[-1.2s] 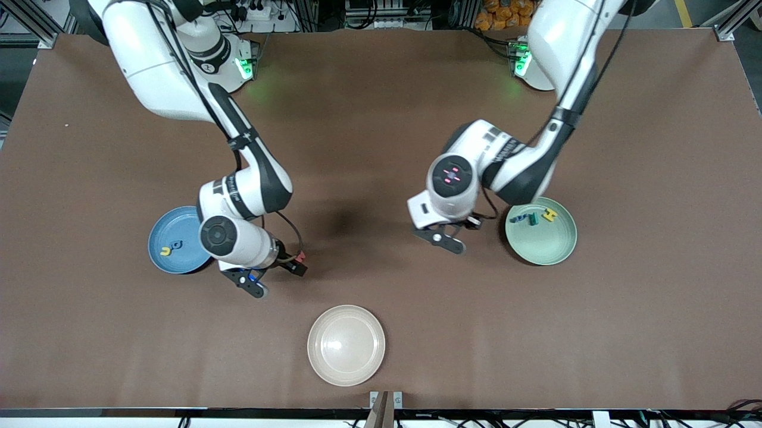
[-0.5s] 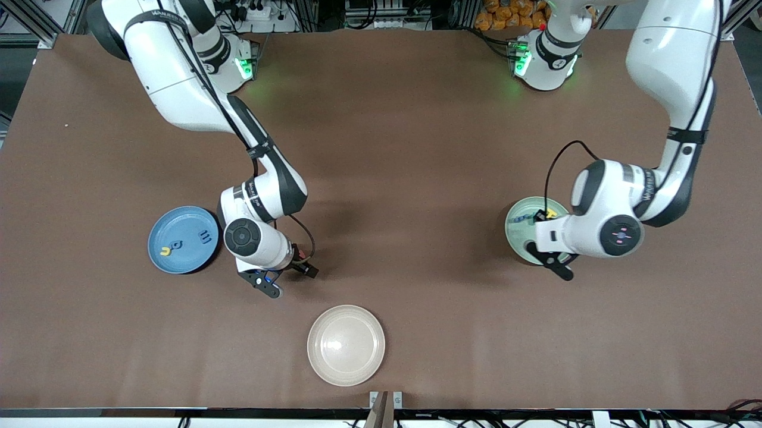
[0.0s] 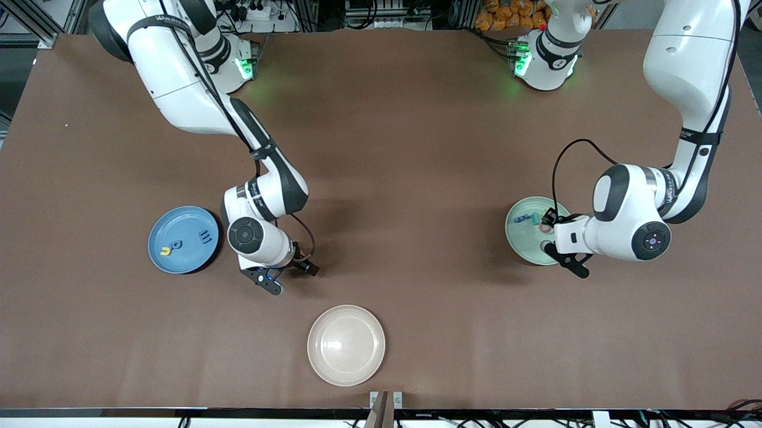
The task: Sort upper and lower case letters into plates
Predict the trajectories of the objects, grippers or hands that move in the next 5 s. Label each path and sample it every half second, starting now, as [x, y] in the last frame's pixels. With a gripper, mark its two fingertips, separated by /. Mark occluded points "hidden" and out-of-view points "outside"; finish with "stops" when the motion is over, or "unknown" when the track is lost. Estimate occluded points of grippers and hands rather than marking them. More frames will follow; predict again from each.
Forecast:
red letter w: [301, 254] [301, 254] [301, 254] hidden hidden hidden [181, 250] stops
robot's left gripper: [544, 222]/[556, 230] [537, 217]/[562, 236] [511, 216]/[538, 234] [521, 225]/[557, 243] [567, 226]/[613, 242] [590, 209]/[641, 225] [663, 187]/[715, 193] [653, 170]/[704, 172] [640, 162]/[691, 165] stops
robot's right gripper: [287, 252]/[311, 268] [287, 252]/[311, 268] [287, 250]/[312, 266] [296, 256]/[305, 262] [286, 254]/[293, 258] [196, 258]/[205, 260] [165, 255]/[177, 257] [152, 237]/[185, 240] [135, 208]/[174, 208] [80, 171]/[130, 168] [58, 157]/[111, 154]

